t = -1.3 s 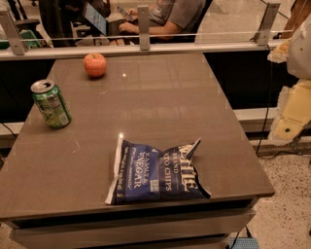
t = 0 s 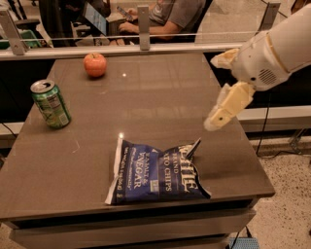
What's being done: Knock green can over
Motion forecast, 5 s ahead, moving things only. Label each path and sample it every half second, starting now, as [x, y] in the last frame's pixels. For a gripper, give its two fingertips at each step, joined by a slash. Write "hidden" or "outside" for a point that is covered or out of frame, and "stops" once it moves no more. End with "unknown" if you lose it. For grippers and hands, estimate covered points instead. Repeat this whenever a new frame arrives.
green soda can: [51, 104] [51, 104] [51, 104] [51, 104] [51, 104] [51, 104] [51, 104] [51, 104] [47, 106] [62, 96] [90, 74]
robot gripper: [207, 127]/[212, 61] [167, 139]/[174, 74] [152, 141]/[160, 78] [141, 139]/[151, 78] [113, 137]/[126, 80] [84, 134]/[102, 82] [57, 132]/[79, 82] [32, 129]/[57, 83] [23, 122]/[41, 93] [40, 110]/[56, 83] [71, 88]/[86, 62]

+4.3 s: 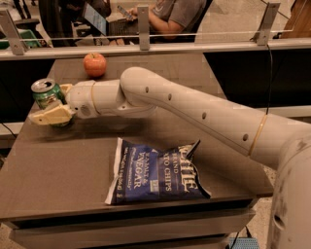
green soda can: [52, 103] [81, 81] [105, 79] [126, 86] [139, 97] [145, 105] [149, 104] [153, 103] [155, 103] stops
robot gripper: [30, 117]/[47, 90] [61, 95]/[76, 69] [90, 95]/[100, 68] [119, 105]/[122, 78] [135, 117]/[134, 89] [143, 125]/[141, 96] [148, 124]/[146, 96] [152, 123]/[149, 95] [156, 126]/[149, 88] [160, 130]/[150, 81] [164, 129]/[154, 80]

